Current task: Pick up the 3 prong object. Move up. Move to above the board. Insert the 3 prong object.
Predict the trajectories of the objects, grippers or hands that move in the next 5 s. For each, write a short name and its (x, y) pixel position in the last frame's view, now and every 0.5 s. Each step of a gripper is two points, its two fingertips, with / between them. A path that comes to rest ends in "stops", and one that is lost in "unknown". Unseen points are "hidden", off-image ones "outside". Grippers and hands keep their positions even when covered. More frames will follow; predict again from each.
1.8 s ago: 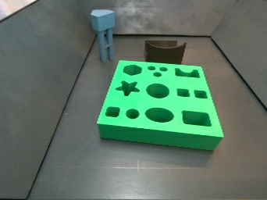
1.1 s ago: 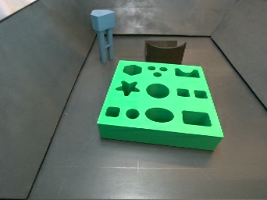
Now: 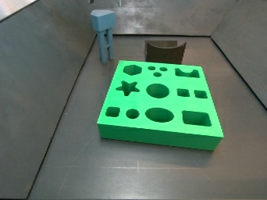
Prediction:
blue three-prong object: (104, 33) (104, 33) (104, 33) (104, 34) (105, 34) (105, 33) (107, 25) (115, 12) (123, 5) hidden (130, 1)
gripper: (120, 6)/(94, 4) (119, 8)/(96, 5) (116, 15)/(95, 11) (112, 22)/(101, 19) (109, 22)/(100, 20) (111, 22)/(102, 20) (111, 10)/(102, 8) outside outside outside outside

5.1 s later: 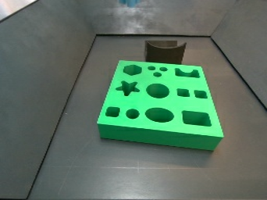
blue three-prong object: (130, 1) (128, 5) (129, 10) (132, 10) (145, 10) (154, 12) (158, 20) (159, 26) (163, 33) (163, 35) (162, 36)
gripper: outside outside outside outside outside outside outside (173, 3)/(157, 1) (176, 13)/(160, 11) (174, 18)/(160, 16) (174, 19)/(159, 17)

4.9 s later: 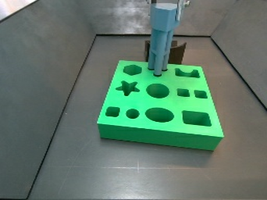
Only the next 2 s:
blue three-prong object: (162, 36) (161, 37) (161, 38) (161, 44) (161, 53)
gripper: (174, 19)/(159, 17) (174, 19)/(159, 17) (174, 19)/(160, 17) (171, 24)/(157, 21) (173, 45)/(160, 41)

